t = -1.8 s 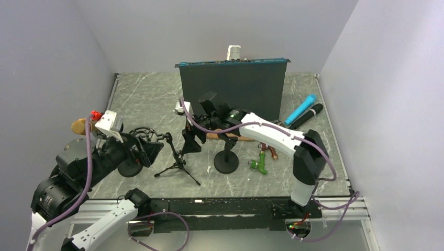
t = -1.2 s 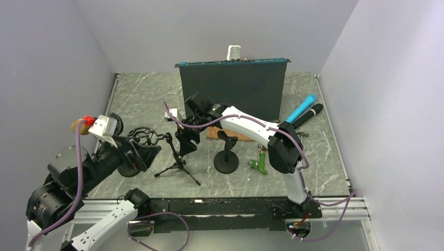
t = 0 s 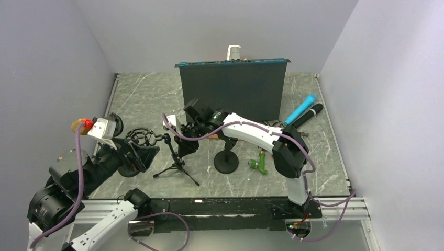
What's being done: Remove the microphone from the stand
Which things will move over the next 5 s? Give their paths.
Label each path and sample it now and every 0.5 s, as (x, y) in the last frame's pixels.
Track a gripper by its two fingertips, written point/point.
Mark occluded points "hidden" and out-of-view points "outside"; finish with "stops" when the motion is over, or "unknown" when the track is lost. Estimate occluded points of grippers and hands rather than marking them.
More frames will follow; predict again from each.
robot's left gripper: (140, 140)/(159, 145) (137, 142)/(155, 145) (131, 144)/(149, 146) (133, 141)/(150, 143) (135, 141)/(153, 141) (135, 140)/(153, 141) (133, 141)/(151, 141) (134, 141)/(153, 141) (158, 128)/(171, 129) (168, 144)/(179, 145) (159, 121)/(174, 124)
robot's right gripper: (179, 156)/(179, 153) (176, 156)/(176, 153) (176, 155)/(176, 152) (176, 154)/(176, 151) (175, 151)/(176, 147) (182, 148)/(182, 145) (184, 152)/(185, 144) (187, 153)/(194, 137) (189, 148)/(199, 130) stops

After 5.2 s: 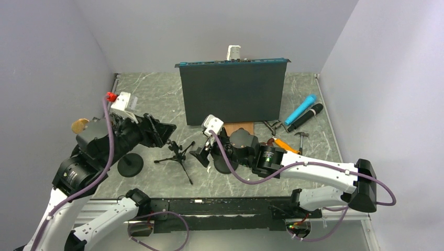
gold microphone: (94, 126) (94, 126) (94, 126) (94, 126) (94, 126) (94, 126) (94, 126) (94, 126) (94, 126) (94, 126) (103, 127)
black tripod stand with shock mount: (170, 151) (170, 151) (170, 151) (167, 146) (161, 134) (162, 119) (165, 116) stops
robot's left gripper: (161, 120)/(176, 124) (144, 132)/(164, 136) (138, 136)/(157, 139) (135, 139)/(154, 142) (126, 140)/(145, 144) (121, 143)/(139, 148) (126, 142)/(145, 146) (120, 143)/(139, 147) (115, 150)/(133, 156) (111, 155)/(128, 162) (112, 155)/(130, 161)
robot's right gripper: (190, 151)/(202, 132) (171, 158)/(185, 140) (180, 167)/(189, 159) (178, 161)/(181, 159) (171, 143)/(174, 140) (165, 136)/(174, 128) (163, 138)/(179, 123) (134, 166)/(148, 149) (118, 163)/(130, 146) (120, 156)/(125, 148) (126, 156)/(129, 151)

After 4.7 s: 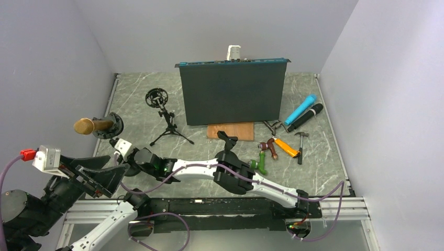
gold microphone: (95, 125) (111, 128) (145, 130) (148, 133) (160, 132) (160, 132) (160, 132) (160, 132) (159, 131) (156, 129) (134, 120)
black round-base stand with shock mount: (121, 146) (135, 147) (162, 150) (170, 152) stops
robot's left gripper: (111, 155)/(129, 162) (114, 152)/(130, 160) (117, 148)/(132, 157) (121, 145)/(138, 151) (133, 148)/(151, 152) (143, 145)/(161, 150) (149, 138)/(168, 144) (155, 130)/(174, 140) (159, 122)/(176, 134) (162, 121)/(170, 127) (141, 112)/(150, 117)
robot's right gripper: (122, 155)/(124, 151) (135, 157)/(138, 152) (163, 160)/(166, 156) (169, 162)/(172, 158) (167, 170)/(178, 158) (173, 170)/(188, 153) (176, 157)/(192, 140) (177, 155)/(192, 139) (180, 157)/(195, 140) stops

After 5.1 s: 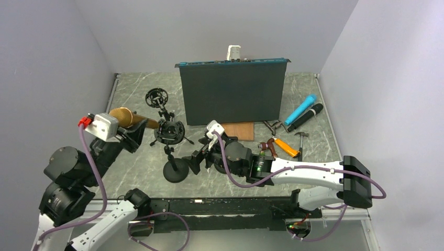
gold microphone: (132, 119) (130, 128) (132, 147) (138, 160) (142, 166) stops
robot's left gripper: (139, 112)/(148, 117) (129, 126)/(138, 127) (127, 139)/(135, 136) (134, 159)/(140, 154) (139, 171)/(145, 166) (133, 172)/(147, 159) (132, 152)/(148, 138) (135, 140)/(151, 131) (156, 142)/(164, 140) (162, 145)/(169, 144) (167, 143)/(170, 143)
robot's right gripper: (183, 157)/(198, 140) (183, 158)/(198, 142) (183, 158)/(198, 142) (184, 161)/(199, 144) (184, 161)/(199, 144) (181, 162)/(195, 145) (177, 155)/(192, 141) (173, 151)/(183, 145) stops

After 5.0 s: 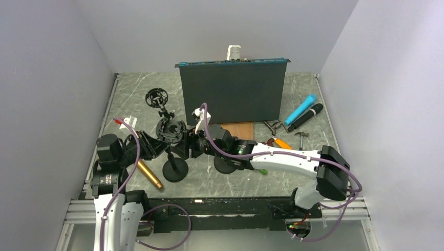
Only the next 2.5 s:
robot's left gripper: (167, 143)/(170, 143) (167, 148)/(169, 148) (160, 150)/(170, 146) (156, 129)/(170, 132) (154, 107)/(168, 118) (152, 101)/(166, 111)
robot's right gripper: (173, 148)/(182, 143) (175, 146)/(184, 142) (178, 146)/(190, 138) (208, 123)/(229, 113) (278, 107)/(302, 108) (288, 108)/(312, 111)

